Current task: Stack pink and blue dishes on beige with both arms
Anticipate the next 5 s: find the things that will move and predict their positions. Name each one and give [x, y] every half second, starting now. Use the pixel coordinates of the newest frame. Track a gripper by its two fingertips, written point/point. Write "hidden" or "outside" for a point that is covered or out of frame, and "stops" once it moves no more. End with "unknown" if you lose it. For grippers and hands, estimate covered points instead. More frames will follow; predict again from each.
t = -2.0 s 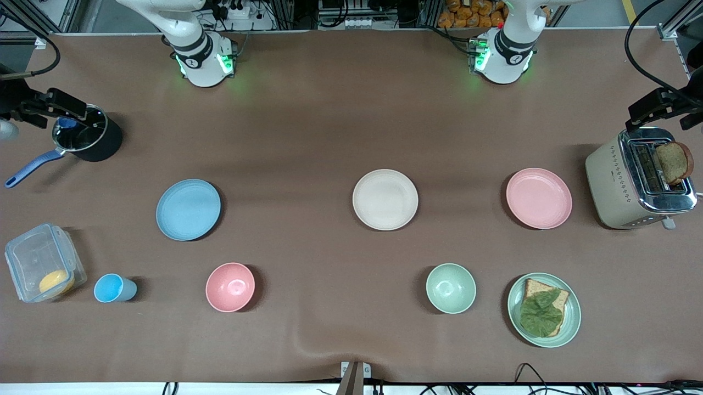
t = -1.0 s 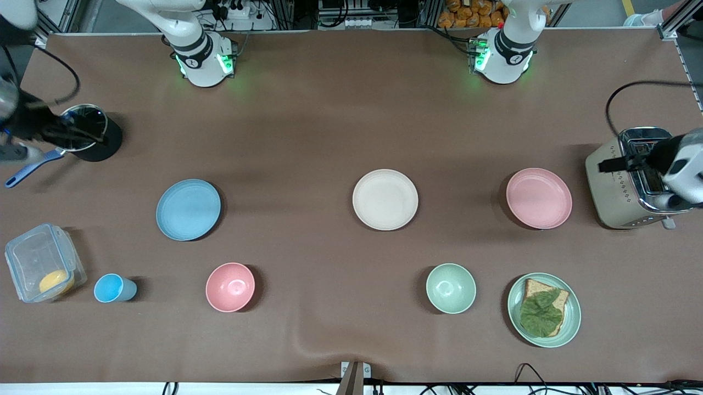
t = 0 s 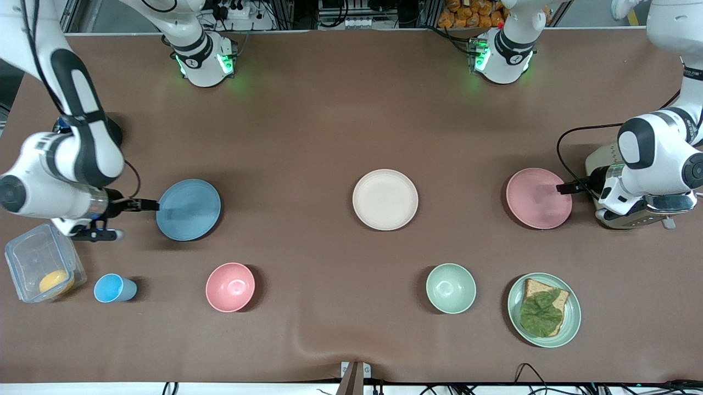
pink plate: [538, 199] [536, 198] [533, 198] [519, 201] [484, 212] [449, 213] [415, 213] [381, 213] [384, 209] [389, 205] [394, 201]
blue plate: [188, 210] [189, 209] [189, 209] [188, 209] [184, 209] [204, 205] [228, 201] [252, 196] [255, 191] [257, 187] [259, 182]
robot's left gripper: [559, 189]/[584, 181] [549, 189]/[569, 182] [552, 187]/[562, 184] [557, 192]/[559, 192] [518, 195]/[520, 194] [451, 196]/[452, 195] [412, 194]/[413, 193] [401, 191]/[402, 191] [403, 193]/[404, 192] [413, 189]/[414, 188] [417, 178]/[418, 177]
robot's right gripper: [128, 207]/[156, 207] [146, 204]/[172, 204] [162, 205]/[172, 205] [163, 207]/[165, 206] [152, 210]/[153, 209] [138, 213]/[140, 213] [162, 214]/[164, 213] [215, 196]/[216, 196] [221, 183]/[222, 183] stops

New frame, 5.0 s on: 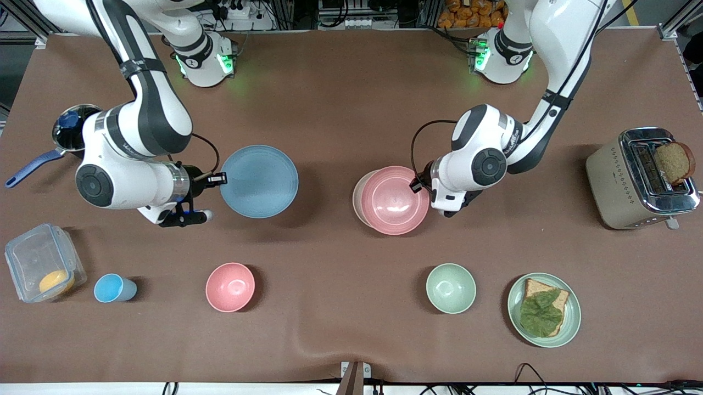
pink plate: [394, 201] [385, 192] [383, 191] [382, 194] [385, 196] [386, 196] [386, 196] hidden hidden hidden hidden
blue plate: [259, 182] [259, 182] [262, 181] [272, 180] [299, 183] [338, 187] [372, 194] [383, 196] stops
robot's left gripper: [417, 178]/[418, 177] [408, 170]/[409, 170] [405, 171]/[406, 170] [403, 173]/[407, 170] [404, 189]/[425, 174] [457, 186]/[488, 165] [510, 178]/[547, 158] [564, 173]/[605, 155] [585, 165]/[629, 150] [605, 153]/[654, 142] [608, 149]/[657, 142]
robot's right gripper: [223, 180]/[225, 180] [223, 180]/[225, 180] [224, 180]/[226, 179] [236, 178]/[237, 177] [259, 177]/[260, 177] [317, 174]/[319, 174] [354, 177]/[356, 177] [325, 183]/[344, 187] [217, 199]/[249, 197] [143, 188]/[180, 181] [78, 154]/[121, 147]

